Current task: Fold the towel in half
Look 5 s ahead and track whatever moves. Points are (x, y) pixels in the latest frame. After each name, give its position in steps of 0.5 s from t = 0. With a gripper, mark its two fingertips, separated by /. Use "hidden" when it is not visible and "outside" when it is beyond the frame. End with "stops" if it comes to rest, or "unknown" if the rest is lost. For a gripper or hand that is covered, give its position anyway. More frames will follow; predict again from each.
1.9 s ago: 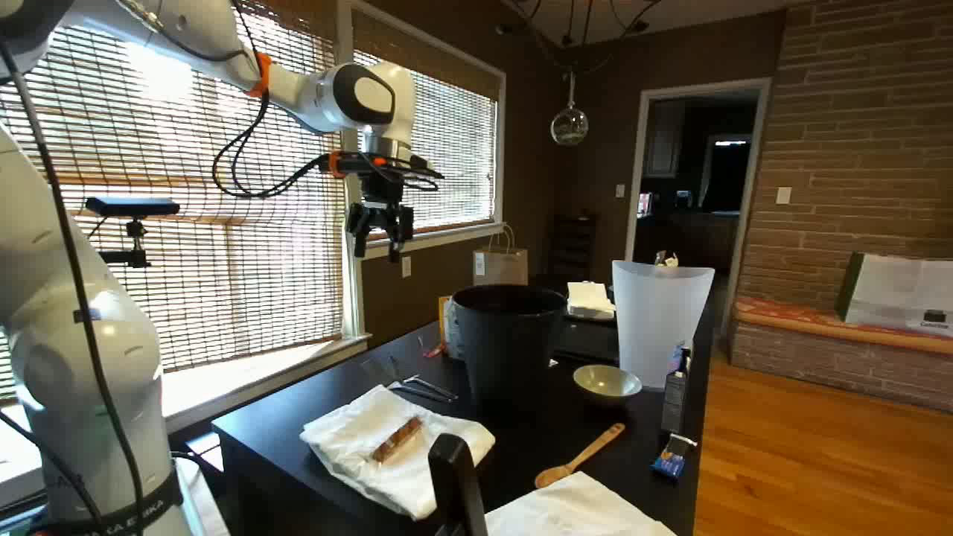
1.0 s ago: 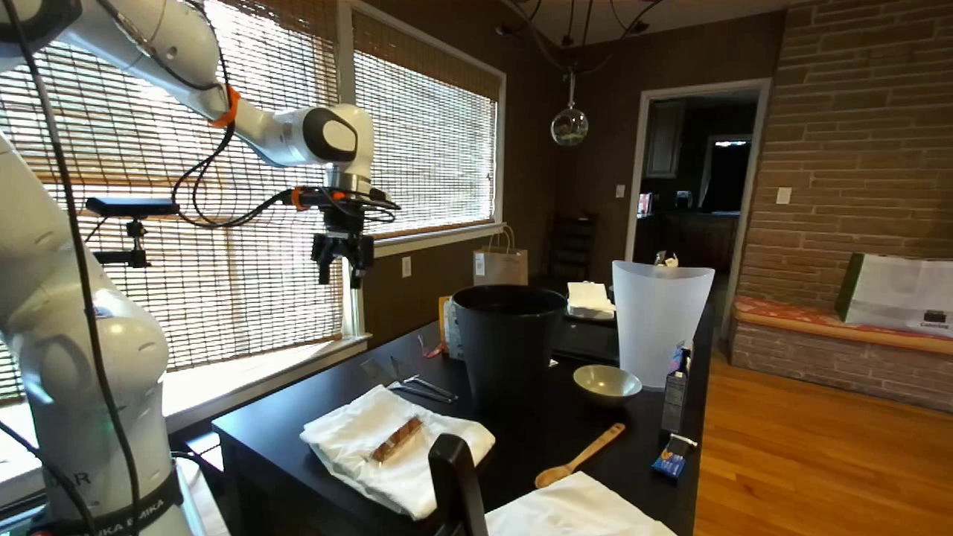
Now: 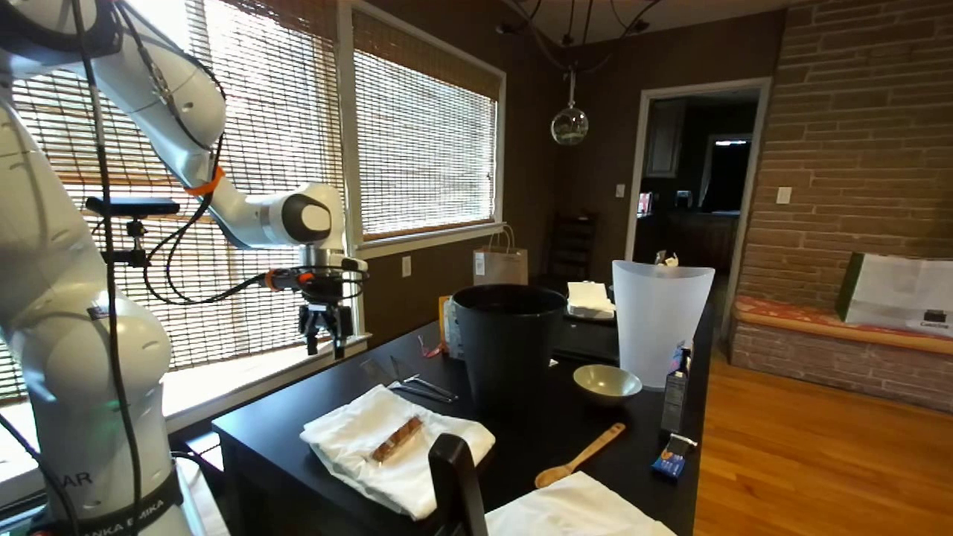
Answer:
gripper: (340, 358)/(316, 354) (340, 359)/(316, 355) (347, 372)/(321, 371) (350, 387)/(326, 387) (352, 405)/(330, 403) (357, 412)/(336, 407) (355, 413)/(335, 408) (351, 415)/(342, 412) (352, 414)/(351, 414) (364, 403)/(363, 403) (377, 387)/(376, 387)

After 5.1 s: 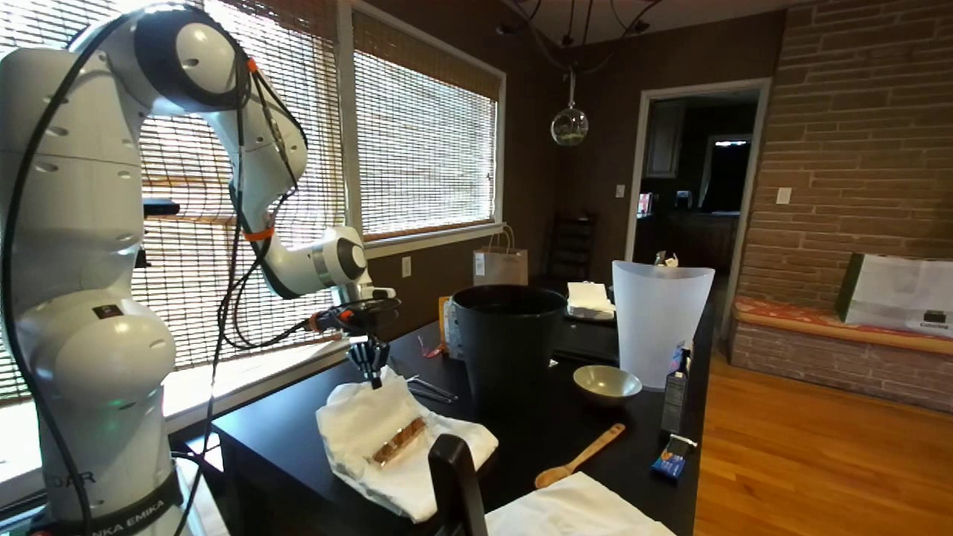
white towel: (401, 442) (402, 442) (404, 444) (405, 445) (408, 449) (410, 453) stops
gripper: (379, 386)/(378, 386) (383, 385)/(382, 385) (385, 388)/(384, 388) (397, 401)/(396, 401) (408, 415)/(406, 415) (414, 421)/(404, 421) (429, 415)/(405, 417) (423, 425)/(412, 426) (421, 434)/(420, 434) (432, 438)/(431, 438) (438, 441)/(422, 443)

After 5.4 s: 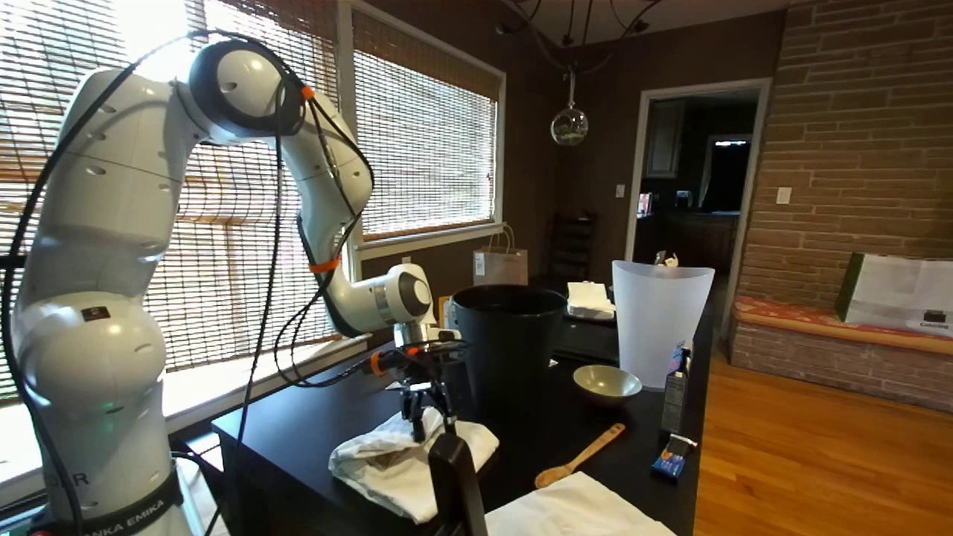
gripper: (452, 436)/(424, 439) (479, 429)/(450, 434) (491, 426)/(463, 430) (490, 429)/(464, 430) (495, 444)/(471, 438) (500, 465)/(471, 449) (491, 471)/(459, 450) (483, 477)/(452, 453) (479, 483)/(447, 458) (472, 482)/(453, 467) (465, 473)/(464, 472)

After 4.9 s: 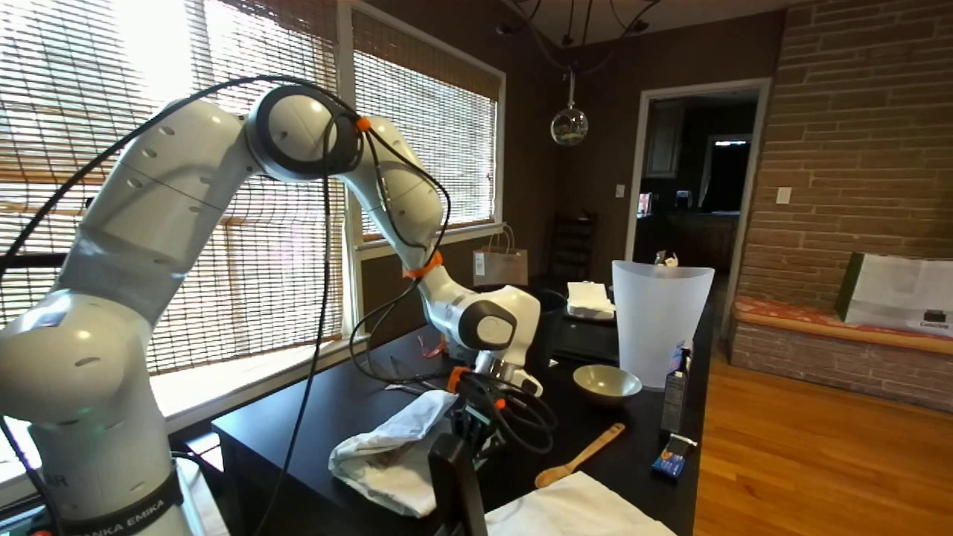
white towel: (411, 456) (415, 451) (413, 448) (405, 449) (391, 449) (386, 449) (384, 449) (382, 450) (388, 446) (398, 441) (407, 435)
gripper: (466, 474)/(462, 471) (472, 463)/(470, 462) (470, 437)/(468, 436) (446, 420)/(444, 419) (410, 416)/(409, 415) (386, 428)/(384, 427) (382, 440)/(380, 439) (384, 438)/(383, 438) (389, 438)/(388, 437) (400, 433)/(400, 433) (409, 431)/(402, 424)

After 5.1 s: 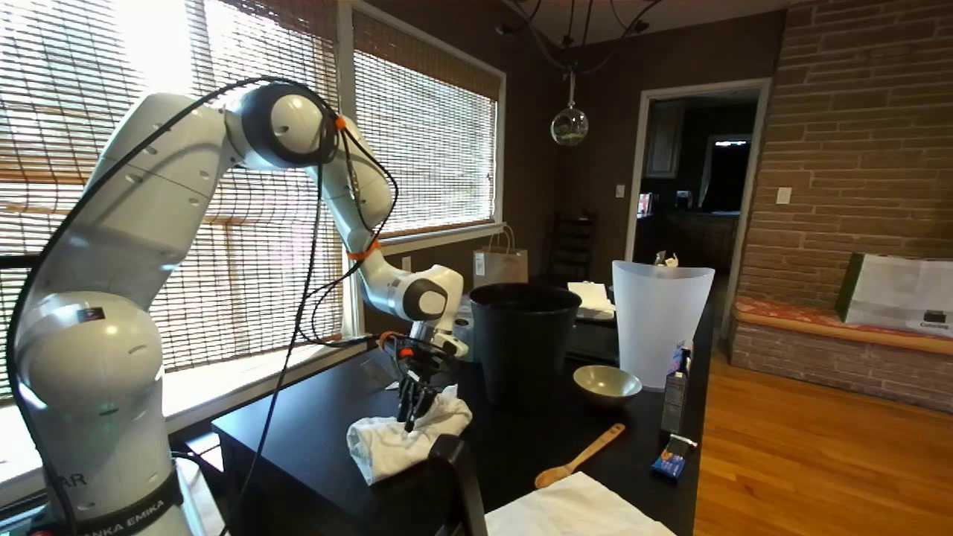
gripper: (411, 430)/(403, 422) (422, 420)/(408, 404) (425, 414)/(411, 396) (423, 416)/(414, 404) (419, 413)/(418, 412) (420, 412)/(419, 411) (416, 401)/(416, 400) (407, 403)/(406, 403) (405, 416)/(404, 416) (408, 419)/(402, 412) (423, 413)/(408, 396)

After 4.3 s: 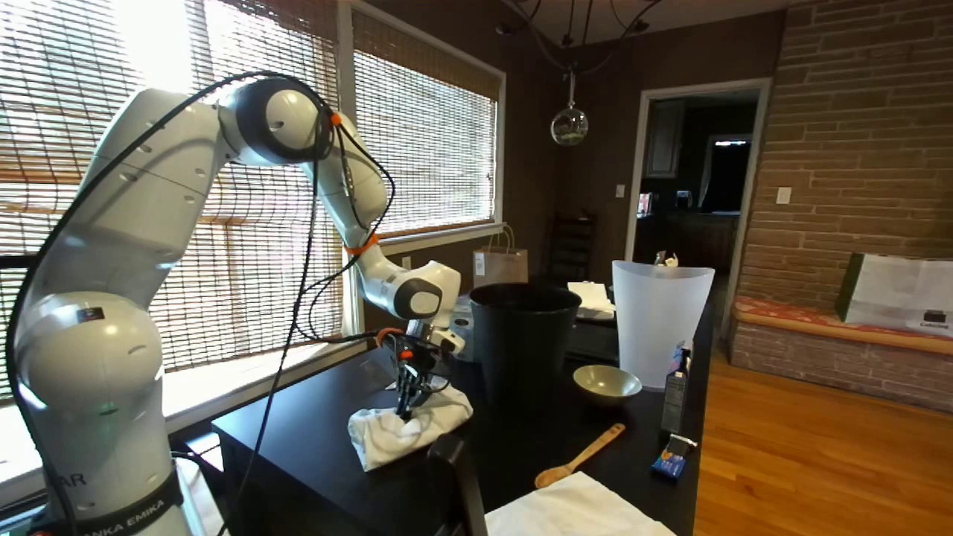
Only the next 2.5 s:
gripper: (406, 419)/(403, 415) (417, 416)/(405, 403) (430, 407)/(414, 389) (437, 394)/(420, 377) (450, 358)/(431, 343) (451, 343)/(431, 329)

